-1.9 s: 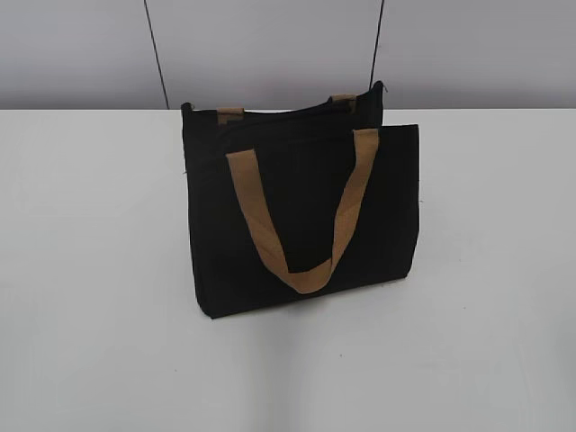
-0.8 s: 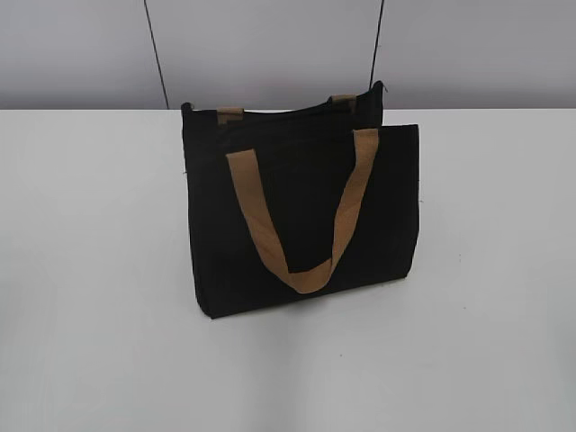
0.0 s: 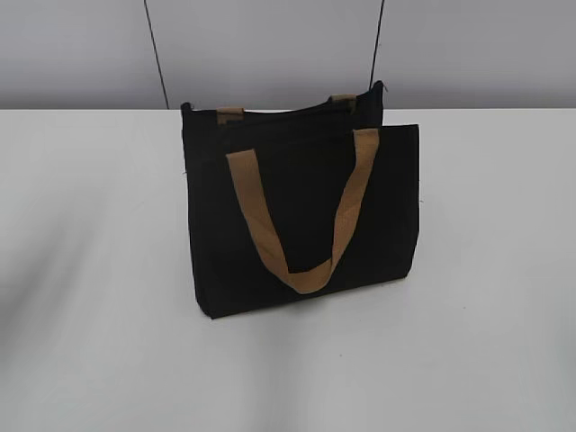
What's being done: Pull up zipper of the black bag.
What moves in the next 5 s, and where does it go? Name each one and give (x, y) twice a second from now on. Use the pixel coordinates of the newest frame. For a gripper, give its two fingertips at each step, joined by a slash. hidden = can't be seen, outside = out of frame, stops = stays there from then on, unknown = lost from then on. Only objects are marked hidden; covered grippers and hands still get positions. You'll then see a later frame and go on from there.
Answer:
robot's left gripper: outside (103, 185)/(123, 191) (165, 233)/(186, 246) (186, 214)/(211, 228) (205, 215)/(216, 221) (198, 206)/(200, 207) (160, 128)/(162, 129) (150, 101)/(152, 102) (133, 65)/(135, 66) stops
robot's right gripper: outside outside outside outside outside outside outside outside outside (497, 262)/(520, 231) (307, 193)/(323, 166)

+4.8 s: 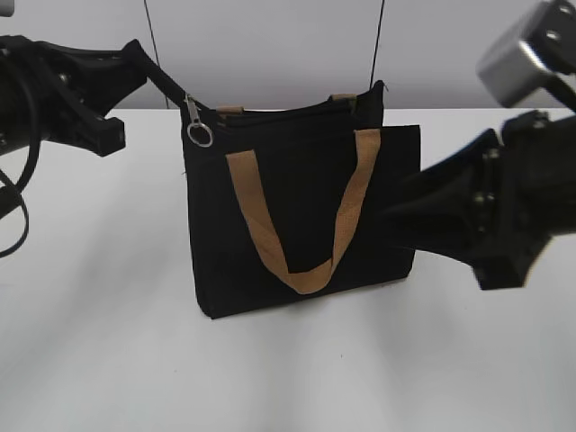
robot's left gripper: (137, 67)/(139, 68) (137, 67)/(139, 68) (137, 67)/(139, 68) (137, 67)/(139, 68) (137, 67)/(139, 68) (137, 67)/(139, 68) (137, 67)/(139, 68) (137, 67)/(139, 68) (136, 72)/(138, 73) (128, 109)/(130, 110) (117, 147)/(119, 148)
robot's right gripper: (386, 228)/(404, 198) (252, 160)/(269, 137) (228, 141)/(245, 121) (212, 144)/(230, 123) (206, 156)/(224, 137) (202, 141)/(216, 130) (199, 142)/(213, 131) (204, 144)/(215, 136) (209, 135)/(209, 135) (212, 141)/(212, 141) (222, 134)/(222, 134)

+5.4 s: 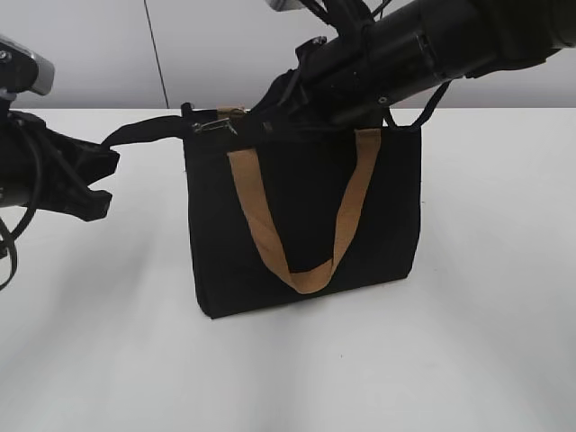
robot's left gripper: (111, 160)/(113, 161) (107, 168)/(109, 169) (106, 170)/(108, 171) (107, 169)/(108, 170) (89, 169)/(116, 177) (45, 207)/(84, 210) outside/(14, 248) outside outside outside outside
robot's right gripper: (248, 128)/(248, 128) (291, 130)/(291, 130) (372, 117)/(372, 117) (401, 106)/(401, 106) (388, 103)/(408, 100) (362, 140)/(385, 129) (371, 114)/(402, 98) (421, 205)/(460, 177) outside outside outside

